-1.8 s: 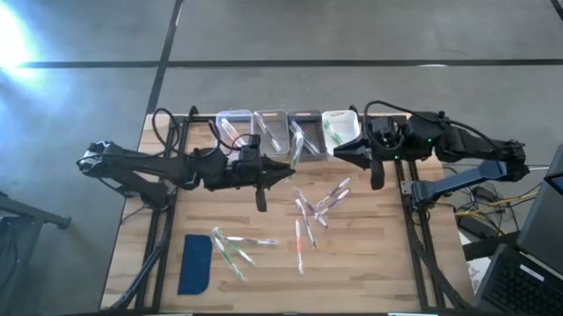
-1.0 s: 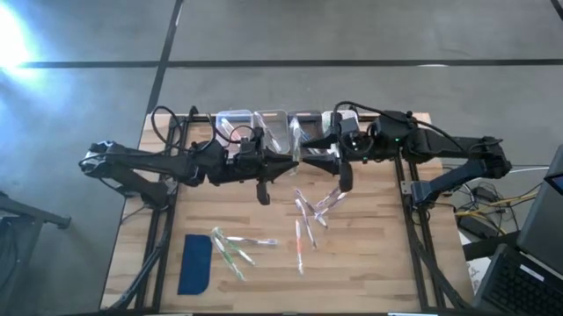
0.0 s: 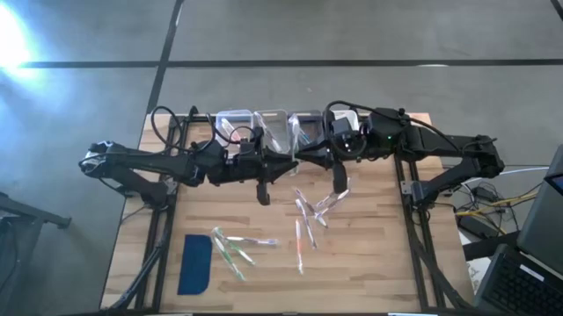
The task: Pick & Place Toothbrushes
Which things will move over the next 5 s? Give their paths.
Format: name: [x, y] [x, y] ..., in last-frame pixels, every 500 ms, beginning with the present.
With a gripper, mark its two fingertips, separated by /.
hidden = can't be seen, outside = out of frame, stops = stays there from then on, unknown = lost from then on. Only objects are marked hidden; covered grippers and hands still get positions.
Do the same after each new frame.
green wrapped toothbrush: [295, 146] [314, 133] [333, 119] [342, 115] [340, 116] [338, 122] [338, 127] [338, 132] [339, 135] stops
robot's left gripper: [299, 157]/[299, 161] [294, 159]/[295, 172] [265, 156]/[269, 174] stops
robot's right gripper: [298, 154]/[298, 153] [301, 154]/[301, 154] [337, 133]/[337, 133] [344, 121]/[345, 121] [340, 120]/[340, 120] [338, 126]/[339, 126] [340, 130]/[340, 130] [338, 135]/[338, 134] [339, 136]/[340, 136] [340, 140]/[340, 140] [338, 138]/[342, 135]

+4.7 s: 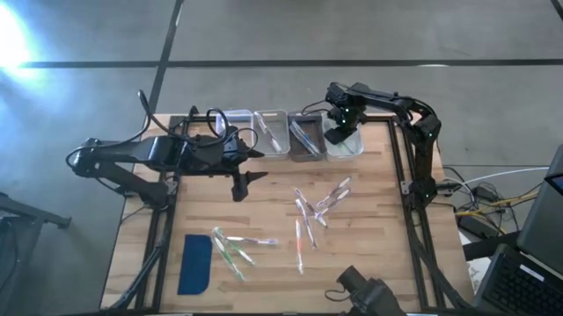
robot's left gripper: [263, 155]/[267, 172] [263, 155]/[267, 172] [264, 154]/[268, 172] [264, 154]/[268, 172] [264, 154]/[268, 172] [263, 153]/[268, 169] [261, 149]/[267, 165] [242, 170]/[244, 186] [236, 185]/[236, 201] [244, 204]/[242, 218] [252, 220]/[250, 235]
robot's right gripper: [340, 141]/[341, 140] [339, 135]/[345, 131] [350, 130]/[355, 127] [359, 133]/[360, 132] [374, 139]/[374, 139] [392, 138]/[392, 138] [373, 150]/[373, 148] [395, 143]/[395, 143] [415, 143]/[415, 143] [420, 144]/[420, 144] [420, 144]/[420, 144]

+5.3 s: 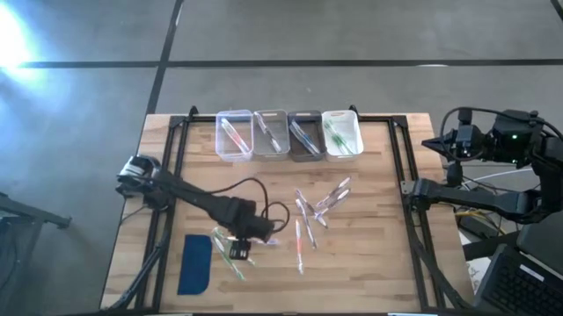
purple wrapped toothbrush: [252, 241] [252, 241] [252, 240] [254, 238] [261, 230] [283, 193] [280, 133] [278, 73] [276, 74] [272, 99] [269, 120]
robot's left gripper: [249, 229]/[247, 244] [248, 231]/[246, 245] [248, 234]/[247, 243] [249, 236]/[249, 238] [253, 231]/[253, 232] [291, 190]/[292, 191] [305, 111]/[306, 112] [287, 71]/[288, 71] [284, 79]/[285, 78] [273, 103]/[274, 103] [272, 125]/[273, 125]

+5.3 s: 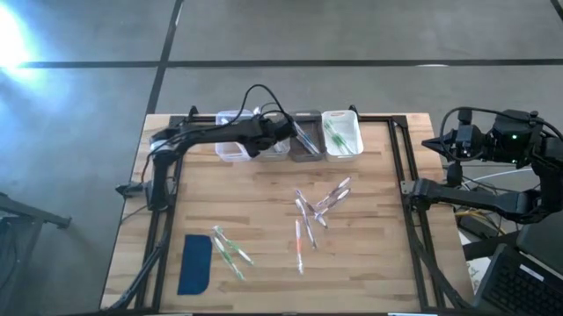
purple wrapped toothbrush: [270, 128] [272, 130] [273, 132] [273, 133] [274, 133] [274, 133] [275, 133] [275, 134] [275, 134] [269, 137] [265, 140]
clear plastic container: [234, 135] [234, 135] [234, 136] [233, 136] [233, 136] [233, 136] [233, 136] [233, 136] [233, 136] [227, 138] [222, 139]
light grey container: [271, 134] [270, 134] [270, 135] [269, 136] [269, 136] [270, 136] [270, 136] [270, 136] [270, 136] [264, 139] [259, 141]
robot's left gripper: [272, 132]/[273, 132] [269, 132]/[270, 131] [264, 137]/[265, 136] [267, 135]/[269, 134] [268, 137]/[275, 133] [280, 131]/[289, 127] [270, 116]/[278, 113] [279, 111]/[286, 108] [280, 122]/[285, 120] [272, 132]/[276, 130] [275, 126]/[279, 124]

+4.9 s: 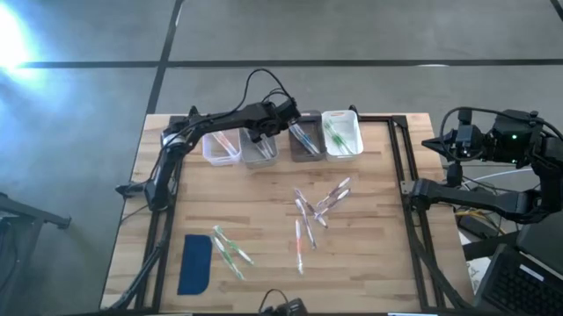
robot's left gripper: [275, 127]/[279, 125] [264, 129]/[268, 127] [262, 137]/[266, 134] [259, 140]/[263, 138] [255, 141]/[259, 139] [261, 135]/[265, 132] [258, 136]/[267, 132] [260, 134]/[263, 132] [268, 131]/[269, 131] [268, 135]/[269, 135] [262, 139]/[263, 138]

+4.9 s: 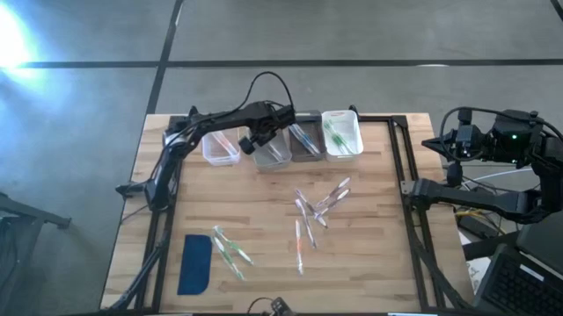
clear plastic container: [221, 139] [221, 139] [221, 139] [221, 139] [221, 139] [226, 138] [233, 136] [239, 136] stops
robot's left gripper: [263, 139]/[264, 138] [262, 141]/[263, 139] [263, 138]/[272, 133] [217, 117]/[226, 116] [190, 119]/[191, 119] [189, 132]/[190, 132] [209, 135]/[210, 135] [224, 128]/[224, 128] [242, 113]/[242, 113] [280, 161]/[280, 161] [280, 173]/[280, 173]

